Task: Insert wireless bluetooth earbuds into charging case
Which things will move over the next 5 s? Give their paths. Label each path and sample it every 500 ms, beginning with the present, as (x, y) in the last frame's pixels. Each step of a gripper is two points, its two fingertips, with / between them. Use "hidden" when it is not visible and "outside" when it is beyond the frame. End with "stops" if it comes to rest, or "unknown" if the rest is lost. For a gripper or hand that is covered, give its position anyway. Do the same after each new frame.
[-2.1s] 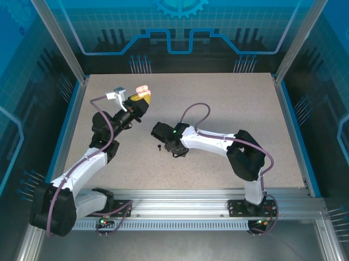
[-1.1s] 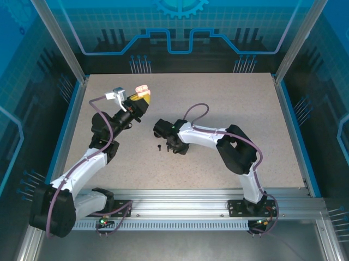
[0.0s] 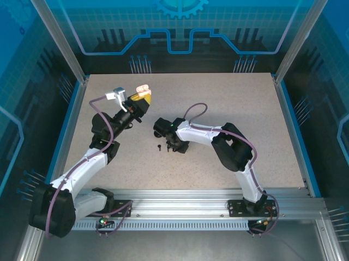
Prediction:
pink charging case: (143, 91) (144, 91) (146, 93) (152, 99) (167, 109) (171, 110) (172, 109) stops
robot's left gripper: (144, 91)/(147, 93) (145, 92)/(147, 93) (146, 93)/(149, 94) (152, 99)/(155, 101) (167, 107)/(169, 110) (172, 109)/(175, 112) stops
robot's right gripper: (178, 144)/(182, 147) (179, 144)/(180, 145) (177, 135)/(178, 135) (185, 108)/(186, 108) (189, 92)/(190, 92) (179, 99)/(180, 98) (177, 102)/(177, 102) (176, 106)/(176, 106) (175, 105)/(175, 105) (176, 105)/(176, 105) (174, 108)/(176, 107)

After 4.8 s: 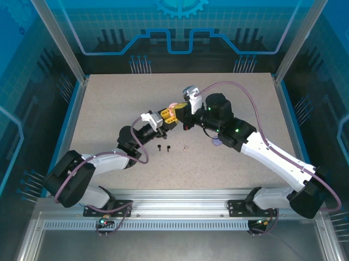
pink charging case: (174, 110) (174, 110) (172, 109) (169, 107) (165, 107) (161, 106) stops
pink earbud: (171, 109) (171, 110) (170, 109) (167, 109) (163, 108) (160, 108) stops
robot's left gripper: (174, 108)/(177, 111) (174, 107)/(177, 111) (173, 106)/(176, 110) (167, 106)/(170, 108) (164, 106)/(167, 109) (160, 105)/(164, 107) stops
robot's right gripper: (175, 107)/(175, 107) (171, 107)/(179, 101) (180, 99)/(193, 94) (193, 118)/(208, 120) (187, 136)/(200, 141) (184, 143)/(191, 146) (184, 144)/(190, 147) (185, 145)/(190, 147) (185, 145)/(189, 147) (188, 145)/(191, 146) (193, 132)/(196, 133)

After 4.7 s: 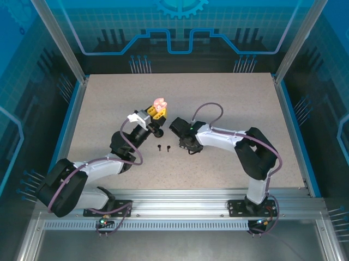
pink charging case: (160, 105) (161, 106) (164, 108) (167, 110) (168, 110) (168, 110) (168, 110) (169, 110) (170, 111) (168, 110) hidden
pink earbud: (158, 107) (160, 108) (162, 109) (165, 111) (166, 111) (165, 111) (166, 111) (166, 112) (167, 112) (166, 111) hidden
robot's left gripper: (159, 104)/(162, 106) (160, 104)/(163, 107) (163, 107)/(167, 109) (167, 109)/(170, 112) stops
robot's right gripper: (190, 143)/(193, 144) (197, 123)/(200, 124) (197, 100)/(200, 100) (187, 97)/(190, 97) (172, 98)/(176, 97) (171, 102)/(174, 102) (173, 103)/(176, 102) (172, 102)/(175, 102) (173, 104)/(175, 104) (171, 104)/(174, 104) (169, 98)/(183, 98)

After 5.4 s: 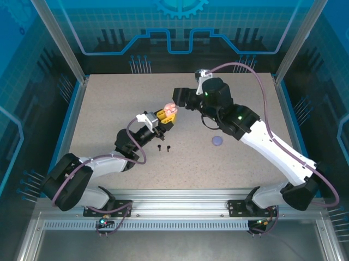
pink charging case: (170, 110) (174, 113) (179, 113) (181, 114) (185, 125) (188, 133) (190, 134) (193, 135) hidden hidden hidden
pink earbud: (168, 111) (172, 114) (177, 113) hidden hidden hidden hidden hidden hidden hidden hidden
pink earbud: (173, 110) (177, 113) (182, 112) hidden hidden hidden hidden hidden hidden hidden hidden
robot's left gripper: (170, 109)/(173, 112) (174, 112)/(177, 115) (178, 107)/(181, 111) (182, 110)/(184, 113) (182, 123)/(185, 126) (188, 133)/(190, 135) (189, 133)/(192, 135) (192, 135)/(195, 136) (196, 140)/(199, 140) (198, 143)/(201, 143) (196, 143)/(202, 144)
robot's right gripper: (178, 89)/(192, 90) (171, 89)/(182, 91) (174, 94)/(177, 94) (185, 104)/(190, 104) (199, 109)/(212, 112) (206, 121)/(219, 125) (209, 122)/(222, 126) (213, 123)/(226, 127) stops

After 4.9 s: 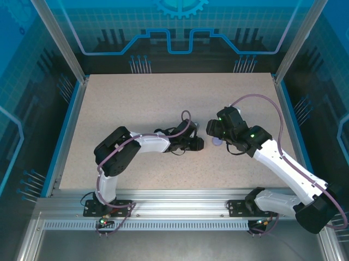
robot's left gripper: (197, 143)/(202, 143) (192, 139)/(199, 140) (167, 123)/(184, 125) (150, 110)/(169, 111) (139, 106)/(158, 104) (118, 106)/(135, 97) (113, 106)/(126, 95) (113, 105)/(126, 94) stops
robot's right gripper: (213, 124)/(227, 129) (214, 126)/(228, 130) (213, 129)/(229, 132) (214, 130)/(230, 133) (195, 124)/(211, 126) (161, 118)/(178, 118) (153, 131)/(169, 124) (155, 135)/(168, 127) (153, 132)/(165, 123) (154, 135)/(164, 127) (154, 134)/(163, 127)

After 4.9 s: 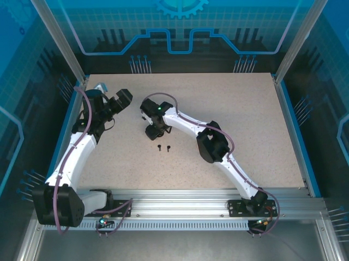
black charging case: (159, 133) (159, 133) (161, 134) (165, 131) (171, 123) (177, 118) (184, 115) (183, 112) (176, 109) (172, 108) (171, 109)
robot's left gripper: (112, 103)/(127, 93) (112, 103)/(126, 93) (113, 103)/(127, 93) (116, 108)/(129, 97) (129, 108)/(143, 99) (138, 112)/(151, 105) (148, 112)/(159, 106) (157, 114)/(165, 109) (161, 114)/(168, 110) (163, 115)/(169, 111) (165, 112)/(169, 109)
robot's right gripper: (153, 134)/(163, 127) (154, 134)/(162, 128) (157, 134)/(164, 129) (161, 130)/(168, 127) (165, 122)/(173, 120) (175, 113)/(183, 114) (183, 110)/(190, 113) (183, 105)/(189, 111) (177, 101)/(183, 107) (172, 103)/(178, 109) (169, 103)/(175, 109)

